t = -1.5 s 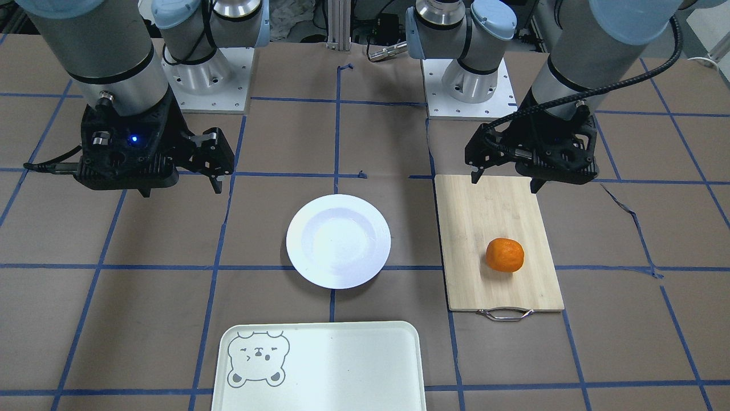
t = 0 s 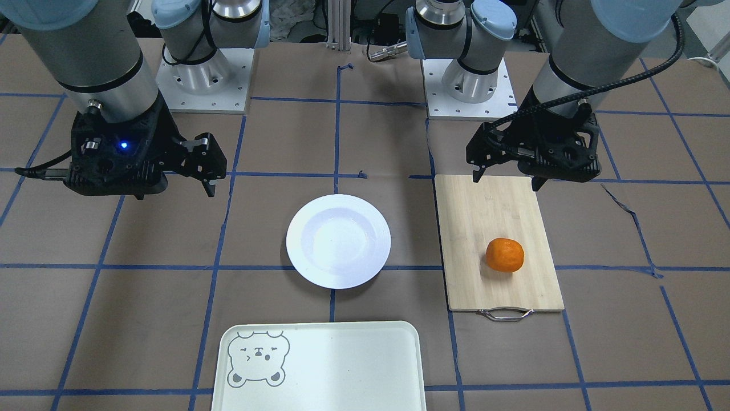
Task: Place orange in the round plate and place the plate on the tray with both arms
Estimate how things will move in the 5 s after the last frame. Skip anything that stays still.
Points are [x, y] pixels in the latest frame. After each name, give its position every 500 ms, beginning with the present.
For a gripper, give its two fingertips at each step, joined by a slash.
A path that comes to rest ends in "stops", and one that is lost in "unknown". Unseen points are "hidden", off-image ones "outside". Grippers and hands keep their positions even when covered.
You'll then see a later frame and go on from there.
orange: [504, 255] [504, 255] [504, 255] [504, 255] [504, 255] [504, 255] [504, 255] [504, 255] [505, 254] [500, 255] [459, 260]
robot's left gripper: [530, 186]/[477, 179] [531, 186]/[477, 179] [532, 186]/[479, 179] [533, 186]/[480, 179] [534, 193]/[481, 186] [546, 212]/[497, 209] [547, 237]/[504, 235] [532, 255]/[493, 254] [520, 260]/[486, 259] [520, 259]/[491, 262] [474, 263]/[445, 272]

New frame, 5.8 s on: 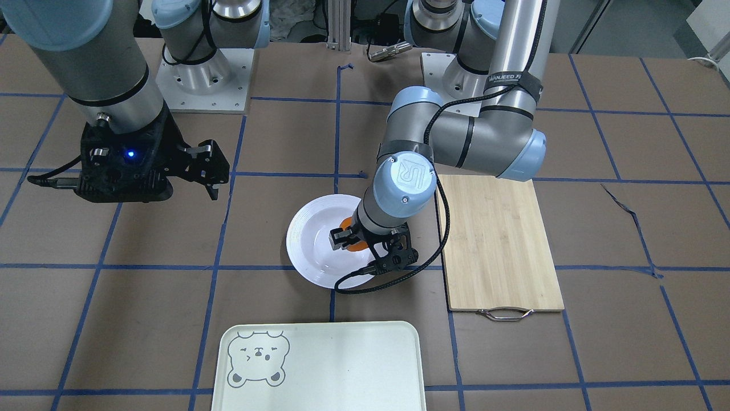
orange: [356, 234] [349, 241] [346, 243] [346, 242] [346, 242] [346, 242] [346, 242] [346, 242] [346, 243] [349, 248] [352, 264]
white round plate: [338, 241] [338, 241] [338, 241] [338, 241] [338, 241] [338, 241] [338, 241] [338, 241] [339, 242] [339, 245] [337, 256]
robot's left gripper: [374, 234]/[345, 244] [370, 234]/[331, 247] [455, 244]/[410, 257] [551, 247]/[508, 268] [561, 237]/[516, 258] [539, 221]/[490, 234] [526, 199]/[476, 206] [531, 186]/[480, 191] stops
robot's right gripper: [216, 197]/[154, 199] [216, 197]/[154, 199] [219, 202]/[158, 205] [240, 223]/[185, 227] [277, 227]/[233, 232] [307, 237]/[271, 240] [316, 242]/[282, 242] [324, 239]/[293, 239] [317, 241]/[299, 241] [311, 242]/[302, 242] [308, 246]/[305, 246]

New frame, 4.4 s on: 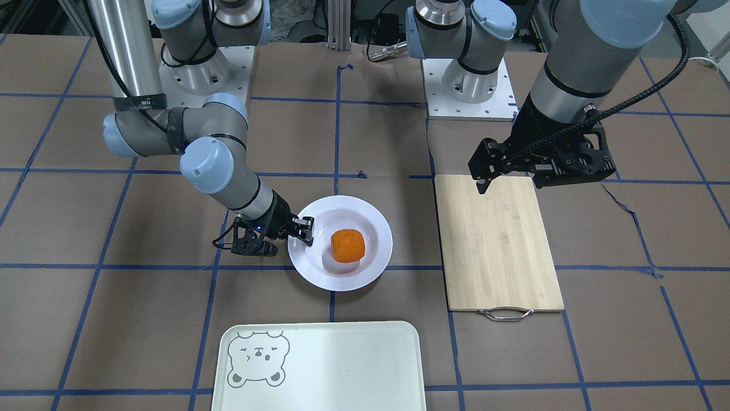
orange: [348, 245] [351, 261] [356, 277] [365, 291] [363, 336] [356, 392] [346, 390] [336, 388] stops
white round plate: [340, 243] [337, 254] [337, 268] [340, 287] [337, 329] [331, 379] [325, 381] [320, 384] stops
robot's left gripper: [533, 184]/[482, 190] [532, 184]/[481, 190] [532, 185]/[481, 190] [533, 185]/[482, 190] [534, 185]/[484, 191] [525, 184]/[474, 189] [522, 181]/[472, 185] [524, 176]/[473, 177] [525, 173]/[473, 173] [527, 169]/[475, 170] [532, 166]/[479, 167]
robot's right gripper: [312, 242]/[301, 241] [308, 244]/[305, 244] [308, 261]/[306, 261] [310, 275]/[308, 275] [310, 336]/[308, 335] [298, 377]/[297, 376] [284, 381]/[280, 380] [267, 382]/[232, 372] [227, 336]/[178, 327] [192, 217]/[128, 214] [217, 180]/[152, 180]

